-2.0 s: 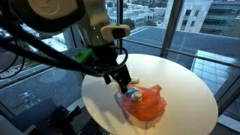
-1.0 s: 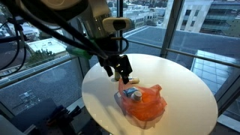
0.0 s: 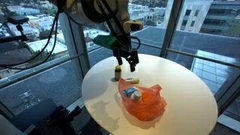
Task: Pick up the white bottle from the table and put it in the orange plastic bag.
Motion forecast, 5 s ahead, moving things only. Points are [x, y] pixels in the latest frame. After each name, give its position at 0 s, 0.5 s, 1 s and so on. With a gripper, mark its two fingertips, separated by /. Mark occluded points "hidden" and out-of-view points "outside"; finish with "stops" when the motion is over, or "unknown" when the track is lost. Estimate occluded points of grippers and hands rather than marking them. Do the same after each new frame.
gripper: [133, 72]/[121, 66] [131, 79]/[121, 73] [131, 81]/[121, 75] [133, 81]/[122, 75] [134, 79]/[124, 74] [136, 78]/[126, 74] [137, 78]/[127, 73] [134, 80]/[125, 74] [132, 82]/[123, 77] [130, 84]/[125, 80] [133, 82]/[128, 79]

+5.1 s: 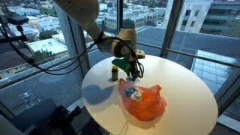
white bottle with blue label: [133, 78] [136, 78] [140, 78] [142, 82] [144, 85] [145, 86] [145, 87] [145, 88] [144, 86] [141, 85] [137, 83]
gripper: [134, 81]/[129, 78] [138, 79]/[133, 76] [139, 82]/[134, 78] [139, 87]/[134, 82] [141, 91]/[136, 85] [143, 94]/[138, 88] [142, 94]/[137, 88] [142, 94]/[137, 88] [140, 92]/[135, 87] [138, 91]/[133, 85] [134, 88]/[130, 83]

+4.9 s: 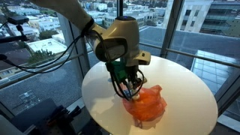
white bottle with blue label: [138, 83] [135, 82] [138, 82] [141, 81] [144, 83] [149, 89] [151, 95] [149, 97] [147, 97] [146, 100] [145, 102]
gripper: [135, 89]/[130, 83] [132, 87]/[129, 82] [133, 86]/[129, 81] [135, 85]/[131, 79] [142, 89]/[138, 82] [146, 96]/[142, 88] [147, 101]/[143, 94] [147, 103]/[142, 96] [144, 102]/[139, 96] [145, 103]/[137, 93] [148, 106]/[138, 93]

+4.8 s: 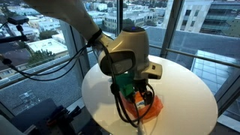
orange plastic bag: [141, 101] [141, 102] [141, 101] [141, 101] [141, 101] [141, 101] [141, 101] [144, 101] [146, 100] stops
wide pill bottle with white cap: hidden hidden hidden [131, 96] [131, 96] [131, 96] [132, 96] [135, 96] [137, 96] stops
blue and white carton: hidden hidden hidden [129, 92] [129, 92] [129, 92] [130, 92] [133, 92] stops
gripper: [146, 104]/[137, 92] [152, 107]/[142, 93] [159, 107]/[148, 93] [161, 106]/[150, 94] [158, 105]/[150, 96] [155, 101]/[154, 100] [155, 100]/[155, 100] [159, 97]/[159, 96] [163, 91]/[162, 90] [164, 87]/[163, 86] [163, 90]/[155, 82]

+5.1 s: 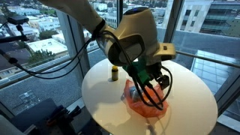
blue and white carton: [135, 92] [135, 92] [135, 92] [135, 92] [135, 92] [135, 92] [135, 92] [135, 92] [135, 92] [137, 91] [139, 91]
gripper: [163, 89]/[152, 80] [157, 81]/[144, 73] [144, 76]/[132, 71] [134, 81]/[123, 75] [131, 84]/[119, 77] [133, 85]/[121, 79] [133, 85]/[122, 80] [129, 84]/[125, 82] [129, 82]/[129, 82] [132, 77]/[132, 77] [134, 73]/[134, 73]

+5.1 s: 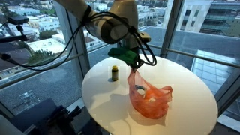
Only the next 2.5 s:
gripper: [135, 72]/[134, 72] [136, 70]/[135, 70] [140, 71]/[132, 68] [140, 70]/[128, 65] [133, 74]/[121, 66] [127, 75]/[115, 66]

